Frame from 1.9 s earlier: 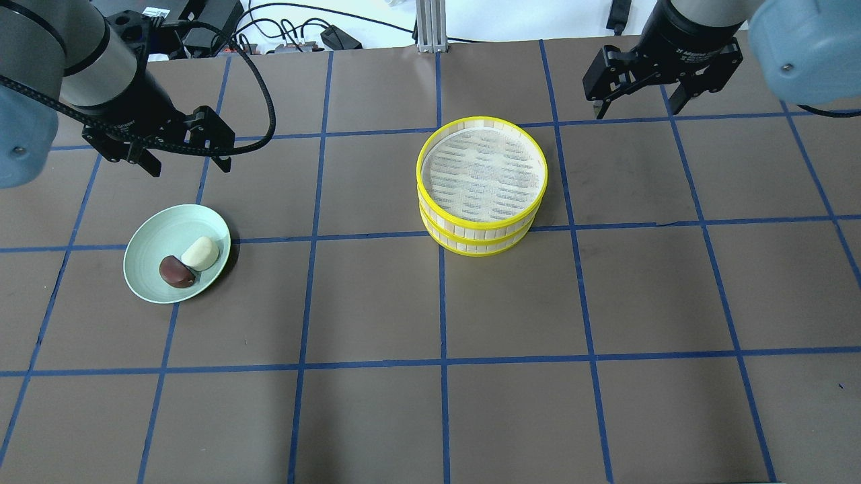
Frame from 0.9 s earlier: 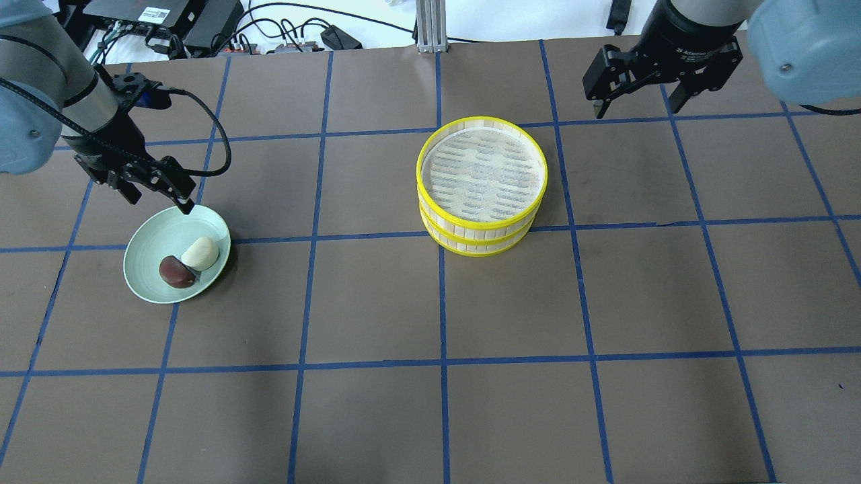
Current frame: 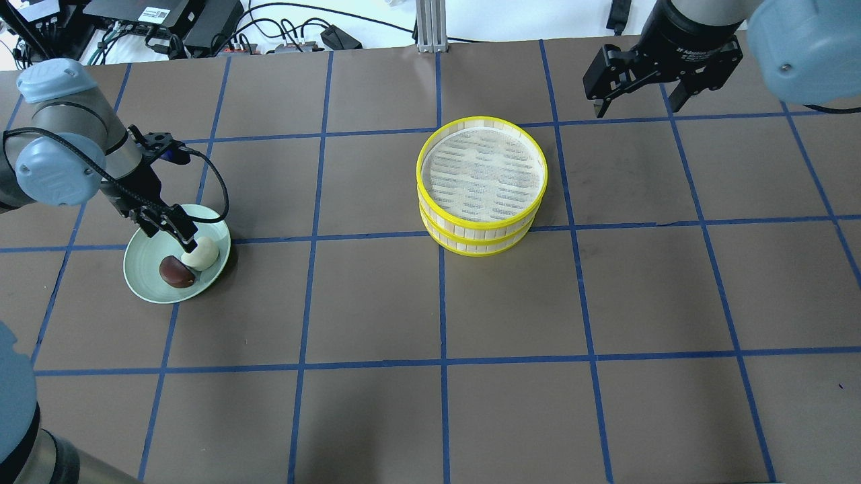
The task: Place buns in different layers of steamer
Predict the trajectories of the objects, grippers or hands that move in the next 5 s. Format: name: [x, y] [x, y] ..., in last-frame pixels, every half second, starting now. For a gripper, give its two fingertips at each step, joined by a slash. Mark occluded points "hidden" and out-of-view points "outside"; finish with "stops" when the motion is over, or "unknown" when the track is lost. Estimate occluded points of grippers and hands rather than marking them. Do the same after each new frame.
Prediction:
white bun: [200, 253] [200, 253] [200, 253] [199, 254] [195, 253] [190, 246] [178, 228] [175, 206] [206, 184] [240, 175] [275, 168]
yellow-rimmed steamer layer: [482, 179] [482, 179] [482, 179] [482, 179] [482, 179] [482, 179] [482, 179] [482, 179] [483, 179] [480, 167] [508, 150]
robot's left gripper: [156, 235]/[192, 249] [165, 235]/[198, 250] [175, 239]/[208, 252] [183, 244]/[213, 257] [185, 246]/[212, 257] [194, 247]/[200, 250] [182, 227]/[186, 229] [174, 203]/[178, 204] [209, 177]/[213, 178] [242, 169]/[246, 169] [270, 165]/[274, 165]
robot's right gripper: [600, 111]/[669, 107] [601, 111]/[669, 107] [600, 111]/[668, 107] [590, 117]/[656, 116] [563, 129]/[622, 132] [531, 150]/[583, 157] [522, 162]/[571, 168] [523, 164]/[566, 169] [535, 169]/[552, 171] [541, 168]/[546, 169] [553, 155]/[558, 156]

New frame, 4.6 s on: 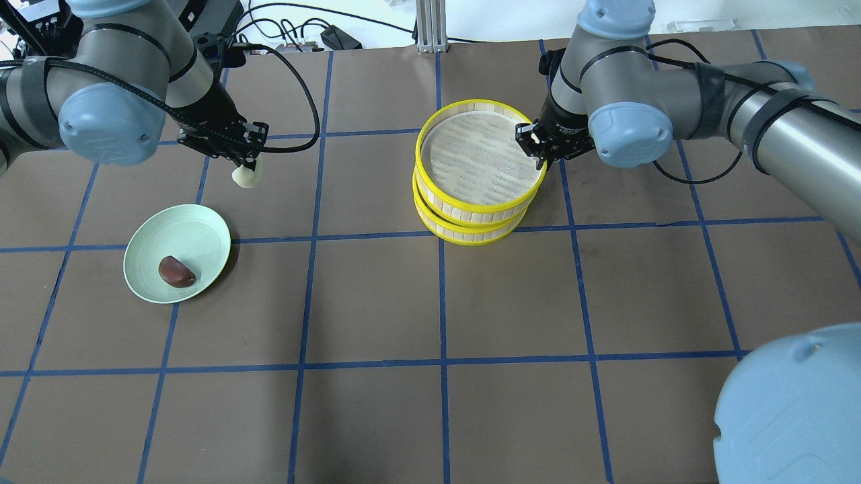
white bun: [248, 173] [285, 166] [333, 165] [385, 167] [438, 169] [461, 168] [467, 164] [471, 160] [455, 168] [443, 173] [443, 173]
yellow-rimmed steamer layer: [479, 163] [519, 145] [560, 139] [602, 138] [643, 136] [659, 136] [658, 136] [657, 136] [657, 136] [655, 134] [599, 128]
robot's left gripper: [248, 168]/[253, 168] [280, 163]/[285, 163] [338, 149]/[343, 148] [422, 151]/[426, 150] [452, 164]/[456, 162] [458, 164]/[463, 162] [441, 168]/[477, 154] [437, 168]/[480, 152] [436, 162]/[479, 145] [367, 151]/[415, 138] [251, 158]/[300, 142]
robot's right gripper: [540, 165]/[545, 166] [569, 150]/[574, 150] [652, 130]/[658, 131] [710, 128]/[716, 128] [727, 129]/[733, 128] [727, 129]/[733, 129] [726, 130]/[732, 130] [725, 130]/[731, 130] [725, 129]/[731, 129] [724, 129]/[730, 129] [680, 124]/[686, 125]

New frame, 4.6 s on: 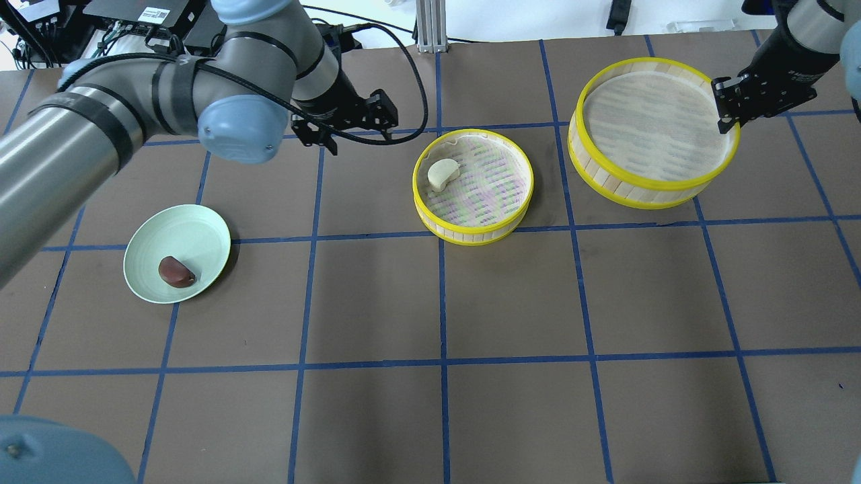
brown bun: [176, 272] [176, 272] [176, 272] [176, 272] [176, 272] [176, 272] [176, 272] [178, 269] [175, 260] [185, 235] [211, 197]
yellow-rimmed steamer layer: [654, 133] [579, 126] [511, 125] [476, 150] [476, 159] [476, 161] stops
robot's left gripper: [335, 150]/[384, 139] [229, 166]/[277, 148] [184, 207]/[229, 181] [162, 245]/[204, 214] [165, 273]/[205, 243] [162, 284]/[203, 256] [162, 286]/[199, 262] [169, 280]/[192, 264] [178, 269]/[182, 266] [175, 240]/[179, 237] [204, 188]/[207, 186]
robot's right gripper: [722, 128]/[728, 128] [657, 123]/[663, 124] [572, 139]/[577, 141] [535, 165]/[540, 167] [536, 172]/[541, 173] [537, 173]/[542, 174] [536, 176]/[540, 177] [536, 176]/[540, 178] [534, 176]/[541, 178] [532, 174]/[543, 178] [528, 165]/[550, 171]

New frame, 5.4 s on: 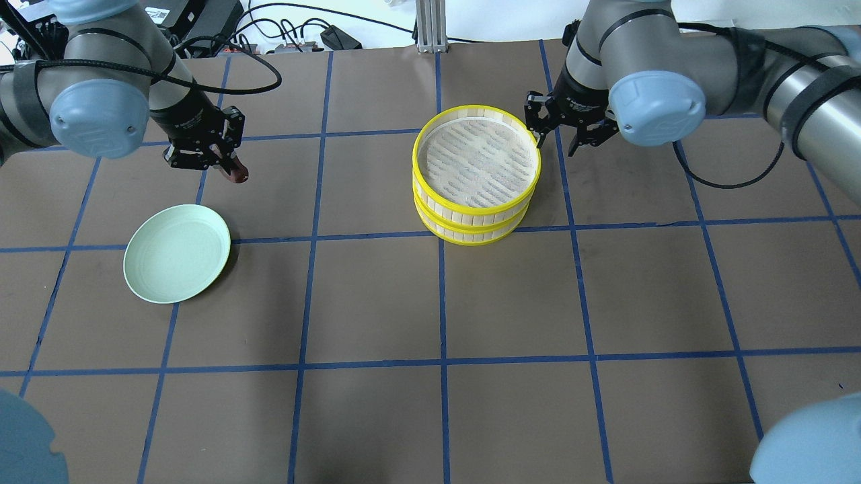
brown bun: [231, 167] [291, 135] [371, 125] [449, 139] [466, 152] [453, 177] [464, 175] [475, 172] stops
robot's left gripper: [231, 171]/[234, 168] [285, 139]/[288, 137] [369, 126]/[373, 124] [449, 141]/[453, 138] [467, 155]/[472, 151] [456, 168]/[487, 147] [444, 162]/[489, 132] [373, 151]/[426, 130] [266, 137]/[322, 120] [189, 151]/[250, 133] [176, 178]/[240, 164]
robot's right gripper: [543, 144]/[570, 151] [601, 136]/[635, 141] [632, 129]/[675, 133] [613, 113]/[683, 118] [612, 116]/[683, 120] [612, 118]/[682, 122] [612, 119]/[682, 122] [609, 114]/[679, 118] [608, 106]/[677, 109] [610, 102]/[679, 105] [611, 100]/[681, 103]

